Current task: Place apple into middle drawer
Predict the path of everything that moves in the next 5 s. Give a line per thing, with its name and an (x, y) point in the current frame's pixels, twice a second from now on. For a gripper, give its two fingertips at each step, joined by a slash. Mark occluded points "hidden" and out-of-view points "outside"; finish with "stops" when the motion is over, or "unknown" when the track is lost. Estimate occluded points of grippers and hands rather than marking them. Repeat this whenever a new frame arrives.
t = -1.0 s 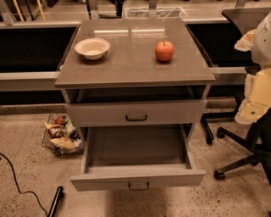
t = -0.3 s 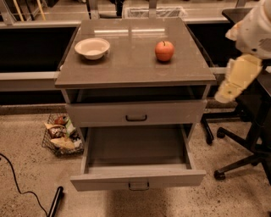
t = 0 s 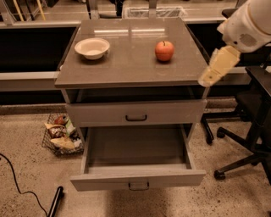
red apple: (164, 51) (164, 51) (164, 51) (164, 51) (164, 51) (164, 51) (164, 51) (164, 50) (167, 48) (164, 53) (164, 60)
yellow-fingered robot gripper: (202, 84)/(204, 78) (186, 79)/(188, 72) (179, 74)/(182, 67) (168, 66)/(171, 59) (158, 62)/(161, 55) (152, 61)/(156, 53) (153, 60)/(157, 50) (156, 59)/(160, 47) (158, 58)/(162, 45) (157, 65)/(160, 50) (158, 72)/(160, 57)

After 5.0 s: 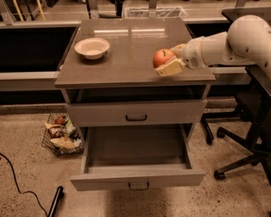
red apple: (164, 60) (168, 86) (170, 107) (170, 122) (169, 130) (166, 147) (164, 153) (163, 149) (162, 143) (159, 144) (157, 146)
yellow-fingered robot gripper: (158, 72)/(160, 57) (162, 100)/(163, 81) (164, 121)/(165, 102) (165, 136)/(165, 118) (163, 143)/(163, 125) (159, 158)/(160, 143) (158, 162)/(159, 148) (156, 158)/(158, 145) (155, 151)/(157, 140) (152, 152)/(154, 141) (151, 153)/(152, 143)

